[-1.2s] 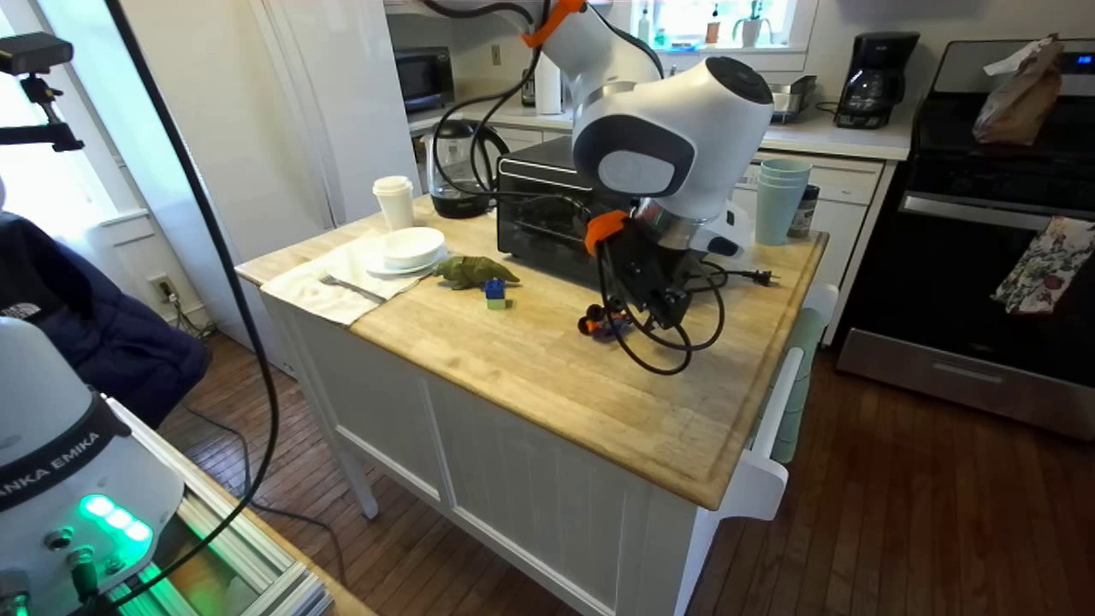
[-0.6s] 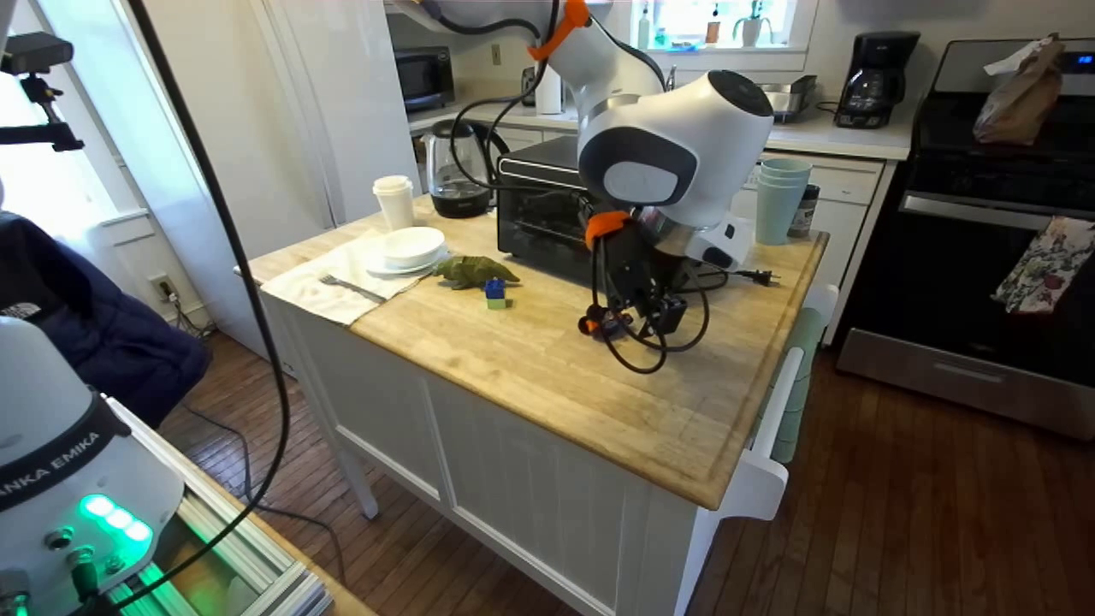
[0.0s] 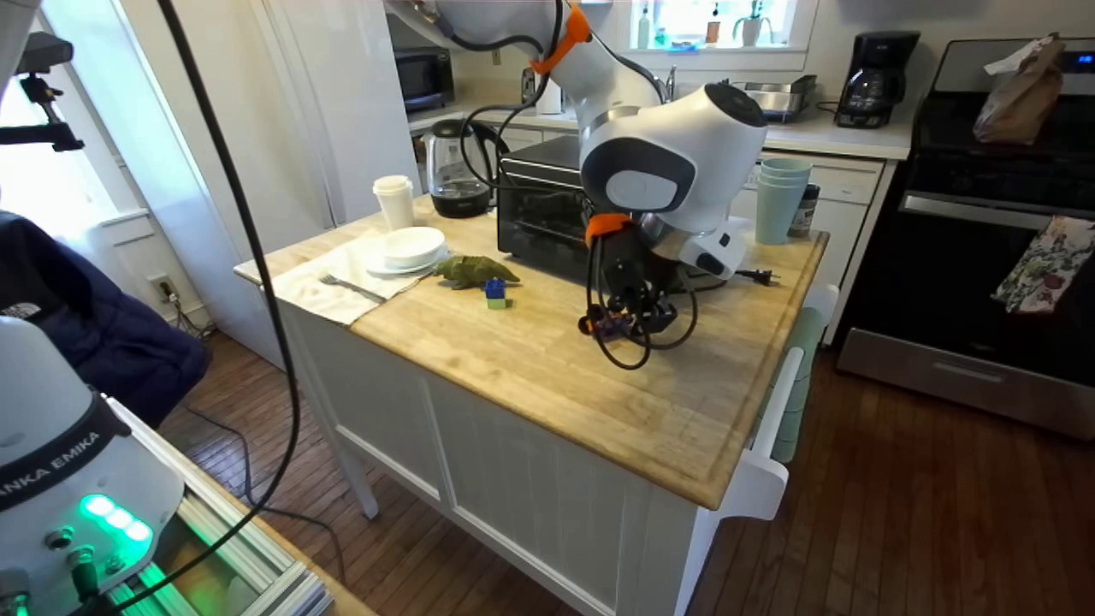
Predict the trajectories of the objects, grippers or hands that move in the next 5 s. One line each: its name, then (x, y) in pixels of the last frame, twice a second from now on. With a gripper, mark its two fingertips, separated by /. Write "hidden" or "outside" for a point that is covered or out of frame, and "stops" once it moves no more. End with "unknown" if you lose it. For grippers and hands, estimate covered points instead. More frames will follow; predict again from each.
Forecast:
blue and orange toy truck: (606, 320) (604, 320) (599, 322) (604, 317) (610, 312) (606, 313) (613, 309) (618, 311) (625, 319) stops
gripper: (635, 336)/(623, 306) (627, 326)/(625, 319) (625, 325)/(625, 324) (631, 323)/(631, 323) (638, 311)/(637, 310) (634, 304)/(633, 303) (643, 290)/(642, 290) stops

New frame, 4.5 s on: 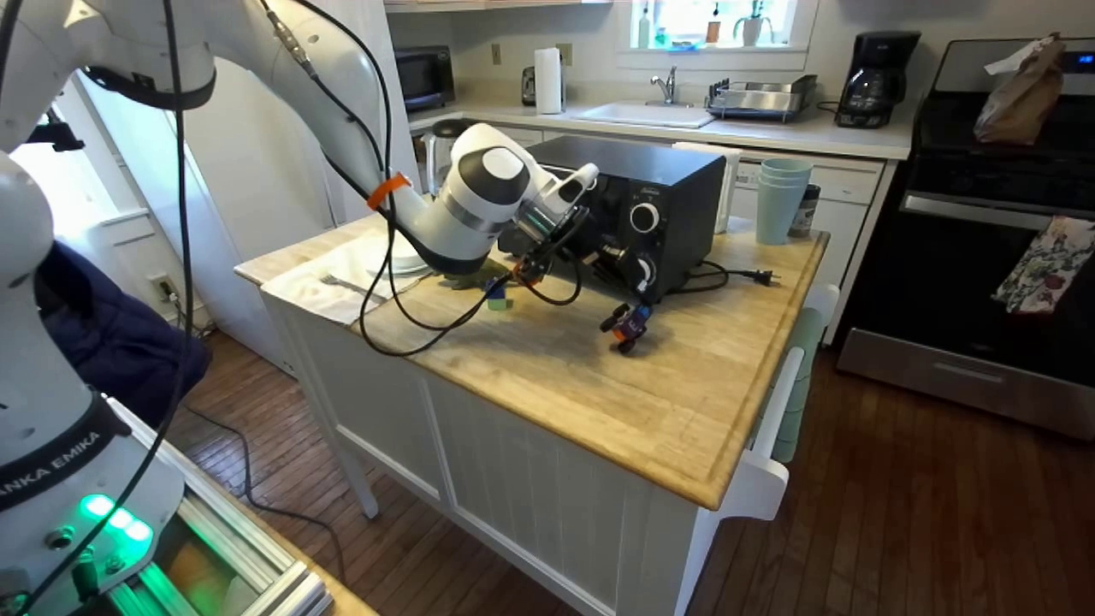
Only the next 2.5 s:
blue and orange toy truck: (628, 325) (628, 325) (609, 327) stops
gripper: (651, 298)/(650, 298) (648, 296)/(647, 297) (647, 291)/(637, 296) (642, 278)/(620, 289) (645, 264)/(613, 278) (649, 252)/(604, 263)

